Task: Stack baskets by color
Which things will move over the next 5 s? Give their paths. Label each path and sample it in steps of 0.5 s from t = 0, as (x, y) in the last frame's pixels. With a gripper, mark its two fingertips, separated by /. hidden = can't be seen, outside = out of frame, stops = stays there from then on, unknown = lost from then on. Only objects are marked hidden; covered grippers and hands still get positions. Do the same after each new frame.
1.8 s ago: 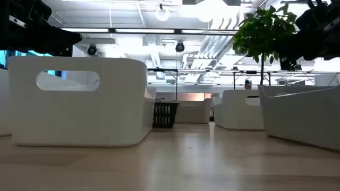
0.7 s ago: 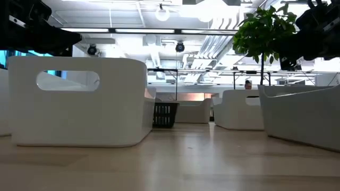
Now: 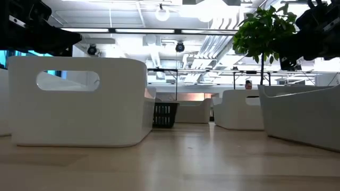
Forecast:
robot's right gripper: (267, 47)/(267, 47) (267, 47)/(267, 47) (267, 47)/(267, 47) (267, 47)/(267, 47) (267, 47)/(267, 47) (270, 7)/(270, 7) (255, 28)/(255, 29) (288, 66)/(306, 69) (306, 87)/(328, 85) (306, 103)/(324, 97) (314, 112)/(332, 107)

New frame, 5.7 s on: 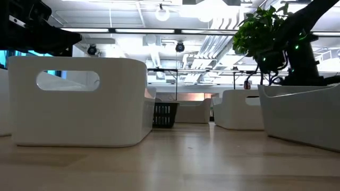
black slotted basket: (152, 115) (152, 115) (152, 115) (152, 115) (152, 115) (164, 115) (172, 115) (176, 115) stops
black slotted basket: hidden (293, 79) (249, 42) (186, 50) (156, 72) (166, 90) (173, 94) (175, 103) (175, 107) (176, 111) (176, 112)
robot's right gripper: (319, 116)/(320, 116) (300, 72)/(300, 72) (250, 48)/(250, 48) (180, 42)/(180, 42) (143, 69)/(143, 69) (154, 82)/(154, 82) (158, 84)/(158, 84) (159, 83)/(157, 84) (160, 65)/(159, 69) (169, 60)/(171, 70) (193, 19)/(197, 34)

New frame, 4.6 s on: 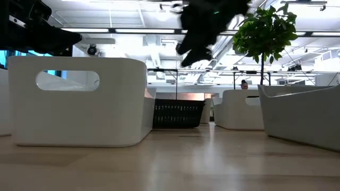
robot's left gripper: (81, 33)/(80, 33) (81, 29)/(81, 28) (82, 21)/(82, 21) (83, 21)/(82, 21) (84, 22)/(84, 22) (89, 29)/(87, 24) (91, 29)/(86, 10) outside (124, 34)/(130, 28) (121, 89)/(121, 91) (119, 106)/(117, 110)
robot's right gripper: (179, 54)/(182, 65) (198, 22)/(201, 36) (203, 30)/(203, 32) (211, 36)/(211, 36) (229, 18)/(229, 18) (229, 25)/(229, 25) (229, 29)/(229, 29) (228, 31)/(228, 31) stops

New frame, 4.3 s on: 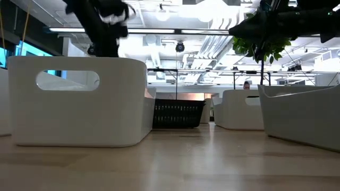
black slotted basket: hidden hidden hidden hidden (130, 22) (128, 5) (146, 32) (164, 58) (173, 82) (175, 91) (178, 100)
robot's left gripper: (120, 70)/(122, 69) (122, 99)/(120, 103) (118, 111)/(116, 114) (121, 87)/(121, 87) (129, 2)/(129, 2) outside (116, 16)/(116, 16) (141, 69)/(141, 69) (146, 86)/(146, 86) (140, 95)/(140, 95) (155, 87)/(149, 90)
robot's right gripper: (228, 32)/(228, 32) (228, 33)/(228, 33) (228, 33)/(228, 33) (228, 34)/(228, 34) (228, 34)/(228, 34) (229, 24)/(229, 24) (229, 23)/(229, 23) (229, 24)/(229, 24) (228, 24)/(228, 24) stops

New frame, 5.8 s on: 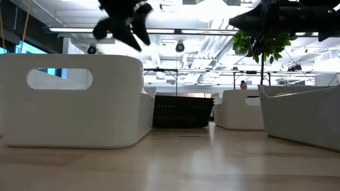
white plastic basket with handles: (249, 110) (249, 110) (249, 110) (249, 110) (249, 110) (249, 110) (249, 110) (249, 110) (250, 110) (243, 85) (211, 39)
robot's left gripper: (149, 40)/(142, 46) outside outside outside (115, 0)/outside outside outside outside outside outside outside
robot's right gripper: (229, 22)/(229, 22) (228, 21)/(228, 21) (229, 15)/(229, 15) (228, 19)/(228, 19) (227, 20)/(227, 20) (224, 32)/(224, 32) (268, 72)/(268, 72) (259, 91)/(274, 96) (264, 112)/(275, 113) (257, 90)/(257, 90) (218, 41)/(218, 41)

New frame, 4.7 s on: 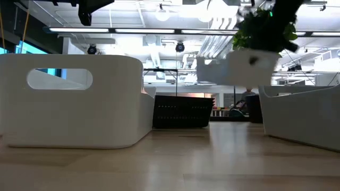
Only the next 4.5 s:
white plastic basket with handles: (75, 101) (75, 101) (75, 101) (75, 101) (75, 101) (96, 102) (134, 103) (144, 103) (156, 103) (173, 104)
white plastic basket with handles: (237, 68) (193, 19) (186, 13) (166, 16) (125, 31) (104, 40) (118, 43) (142, 39) (171, 45) (169, 54)
robot's right gripper: (247, 66)/(247, 66) (201, 30)/(201, 30) (186, 26)/(186, 26) (169, 7)/(169, 7) outside (99, 20)/(99, 20) (117, 44)/(117, 44) (128, 23)/(128, 23) (143, 29)/(143, 29) (143, 41)/(143, 41)

